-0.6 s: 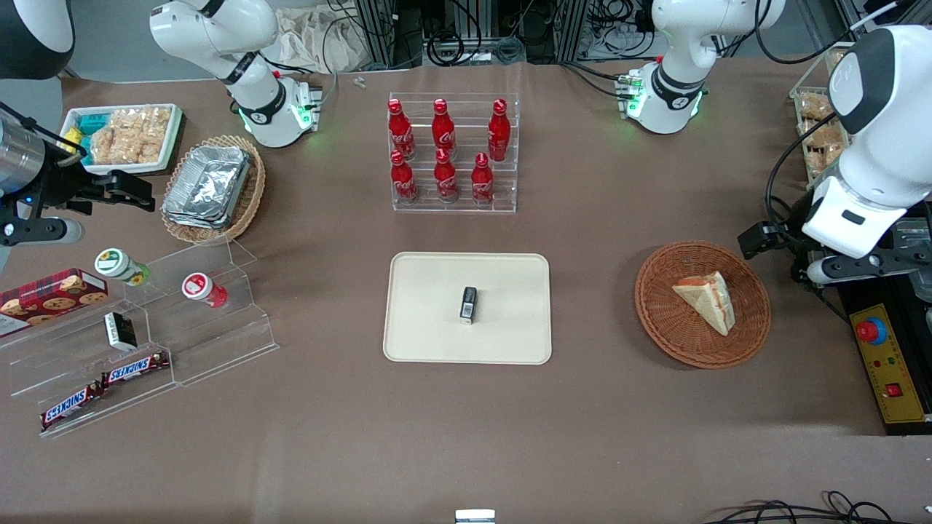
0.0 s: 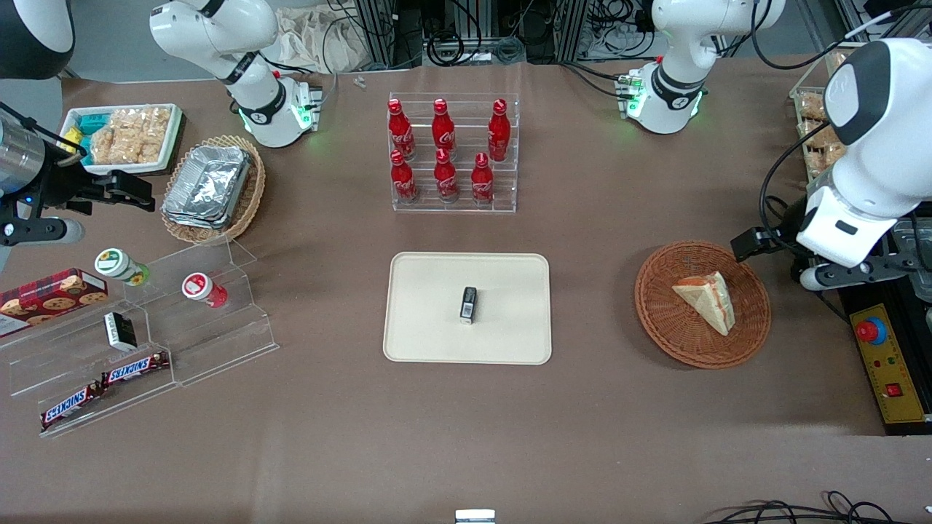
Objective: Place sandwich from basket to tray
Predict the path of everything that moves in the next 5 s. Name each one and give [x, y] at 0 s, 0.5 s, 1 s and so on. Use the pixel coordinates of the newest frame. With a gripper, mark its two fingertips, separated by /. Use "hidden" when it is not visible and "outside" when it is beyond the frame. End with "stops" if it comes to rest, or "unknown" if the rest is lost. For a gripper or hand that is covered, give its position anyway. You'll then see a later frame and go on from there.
wrapped triangular sandwich: [708, 300] [708, 300] [708, 300] [708, 300] [708, 300] [707, 301] [710, 301] [721, 291] [698, 269] [565, 287] hidden
gripper: [740, 265]/[792, 256] [719, 287]/[755, 264] [714, 300]/[737, 269] [718, 308]/[738, 275] [711, 309]/[730, 278] [705, 310]/[720, 284] [708, 303]/[713, 296] [736, 290]/[741, 284] [695, 253]/[704, 250] [558, 262]/[566, 261] [514, 286]/[520, 285]

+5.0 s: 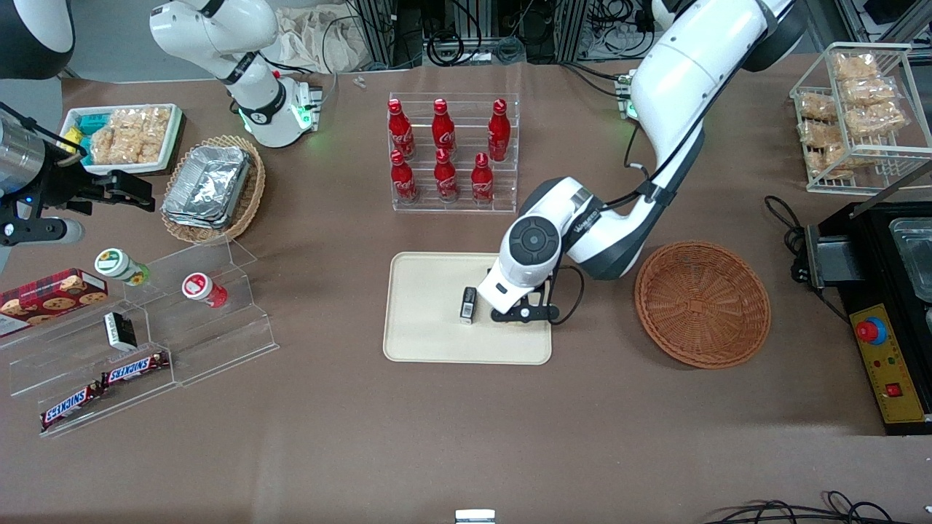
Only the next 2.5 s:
gripper: [514, 284]/[521, 284] [518, 294]/[525, 294] [521, 301]/[528, 300] [509, 311]/[540, 305] [565, 298]/[611, 285] [673, 267]/[722, 258]

